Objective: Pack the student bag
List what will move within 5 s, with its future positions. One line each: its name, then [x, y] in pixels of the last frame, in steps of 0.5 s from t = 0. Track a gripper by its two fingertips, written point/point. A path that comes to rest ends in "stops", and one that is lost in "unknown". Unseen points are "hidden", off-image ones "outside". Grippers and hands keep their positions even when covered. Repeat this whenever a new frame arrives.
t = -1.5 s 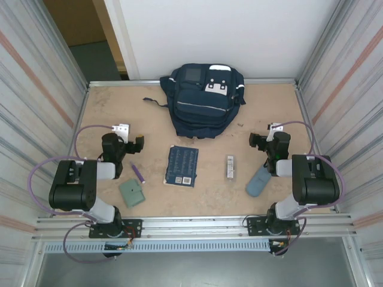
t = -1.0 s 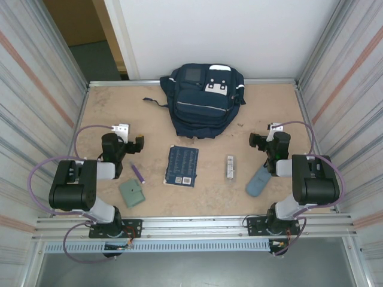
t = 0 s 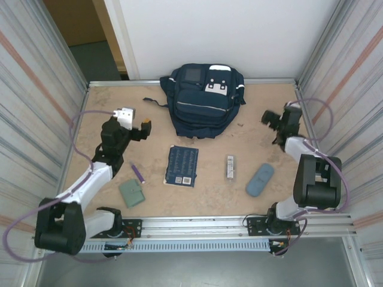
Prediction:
navy blue backpack: [203, 100] [203, 100] [203, 100] [203, 100] [201, 102] [207, 107] [219, 104] [213, 106] [213, 106] [212, 106] [211, 104]
robot's left gripper: [123, 115]/[145, 118] [139, 119]/[156, 114] [168, 134]/[185, 130] [177, 132]/[193, 125] [172, 132]/[187, 125] [164, 128]/[179, 121] [170, 114]/[184, 108] [169, 131]/[183, 123] [170, 138]/[181, 131] [175, 131]/[178, 129] [174, 120]/[175, 120]
robot's right gripper: [275, 114]/[295, 122] [246, 120]/[264, 127] [218, 126]/[230, 127] [207, 127]/[216, 126] [205, 130]/[206, 129] [184, 138]/[184, 138] [172, 146]/[181, 140] [234, 131]/[249, 130] [236, 136]/[247, 138] [236, 128]/[247, 130] [233, 127]/[243, 129]

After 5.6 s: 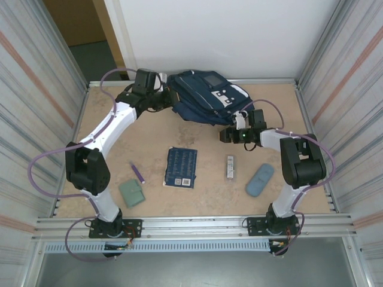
navy blue backpack: [208, 98] [208, 98] [206, 97] [205, 97] [209, 100] [210, 102] [210, 104] stops
robot's left gripper: [176, 98]/[177, 98] [176, 98]/[177, 98] [178, 96]/[178, 96] [176, 95]/[177, 94] [179, 101]/[179, 101] [184, 111]/[185, 110] [177, 122]/[181, 119] [186, 138]/[195, 137] [201, 143]/[208, 144] [204, 143]/[207, 144] [208, 138]/[209, 138]
robot's right gripper: [222, 134]/[231, 132] [227, 125]/[239, 124] [226, 123]/[233, 122] [229, 123]/[229, 123] [225, 128]/[225, 128] [216, 129]/[216, 129] [206, 138]/[206, 138] [210, 137]/[217, 137] [237, 127]/[246, 130] [238, 127]/[249, 130] [237, 127]/[250, 133]

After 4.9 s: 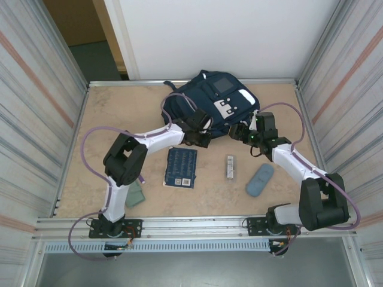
navy blue backpack: [209, 106] [213, 104] [212, 105] [212, 105] [216, 105] [224, 106] [229, 107] [230, 109] [228, 107] [225, 106] [224, 105]
robot's left gripper: [206, 140]/[207, 140] [214, 136]/[214, 137] [210, 138]/[211, 138] [210, 138]/[210, 138] [186, 131]/[186, 131] [198, 131]/[198, 131] [214, 140]/[214, 140] [196, 131]/[196, 131] [196, 130]/[196, 130] [205, 135]/[208, 137] [206, 139]/[216, 140]
robot's right gripper: [236, 128]/[249, 131] [228, 127]/[235, 138] [223, 125]/[228, 136] [220, 128]/[221, 130] [231, 126]/[231, 126] [232, 119]/[237, 132] [222, 133]/[228, 145] [224, 133]/[224, 133] [235, 126]/[236, 127] [248, 126]/[256, 131] [269, 114]/[283, 121]

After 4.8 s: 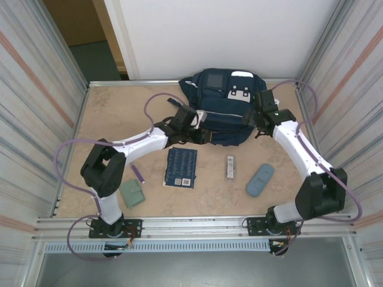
robot's left gripper: [204, 135]/[210, 136] [203, 137]/[213, 138] [209, 134]/[217, 134] [207, 135]/[208, 135] [202, 134]/[203, 134] [196, 132]/[201, 132] [199, 133]/[204, 133] [203, 134]/[203, 134] [204, 135]/[204, 135] [208, 138]/[208, 138] [196, 134]/[196, 134]
robot's right gripper: [256, 116]/[276, 122] [259, 115]/[271, 121] [253, 115]/[265, 119] [248, 118]/[260, 121] [241, 120]/[253, 123] [231, 125]/[244, 128] [232, 125]/[244, 129] [228, 126]/[243, 134] [216, 123]/[230, 134] [222, 133]/[222, 133] [222, 126]/[222, 126]

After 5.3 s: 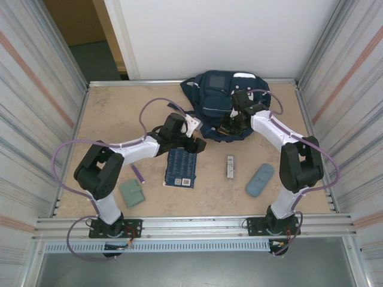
navy blue backpack: [226, 105] [226, 108] [226, 111] [224, 111] [216, 107] [200, 105] [196, 104] [203, 108] [205, 110] [199, 109] [188, 108]
robot's left gripper: [196, 136]/[206, 143] [206, 130]/[214, 138] [213, 136]/[213, 136] [197, 129]/[197, 129] [190, 126]/[191, 126] [198, 133]/[198, 133] [191, 134]/[191, 134] [200, 138]/[200, 138] [207, 140]/[207, 140] [186, 132]/[187, 132] [163, 127]/[163, 127]
robot's right gripper: [225, 127]/[225, 127] [224, 131]/[224, 131] [226, 134]/[226, 134] [230, 132]/[230, 132] [230, 116]/[231, 116] [226, 115]/[226, 115] [240, 118]/[240, 119] [230, 123]/[242, 128] [232, 133]/[243, 142] [228, 132]/[228, 132] [207, 127]/[207, 127]

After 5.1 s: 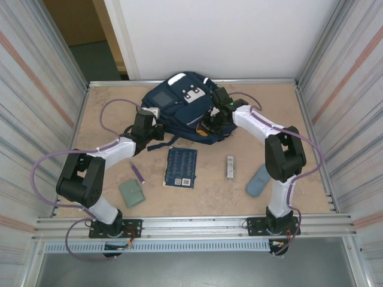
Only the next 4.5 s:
navy blue backpack: [187, 108] [179, 109] [180, 109] [180, 109] [179, 110] [175, 112] [172, 112] [168, 112] stops
dark blue book: [180, 167] [180, 167] [180, 167] [180, 167] [180, 168] [177, 170] [174, 174] stops
robot's left gripper: [159, 126]/[159, 126] [143, 128]/[152, 126] [184, 116]/[199, 124] [196, 116]/[208, 126] [201, 121]/[201, 121] [184, 103]/[184, 104] [176, 94]/[177, 94] [176, 104]/[176, 104] [164, 127]/[172, 130] [156, 171]/[165, 170]
robot's right gripper: [202, 128]/[203, 128] [193, 134]/[200, 137] [246, 104]/[269, 111] [257, 122]/[279, 130] [244, 125]/[266, 130] [224, 134]/[241, 136] [209, 127]/[223, 130] [204, 138]/[218, 139] [190, 164]/[200, 163] [189, 172]/[197, 172]

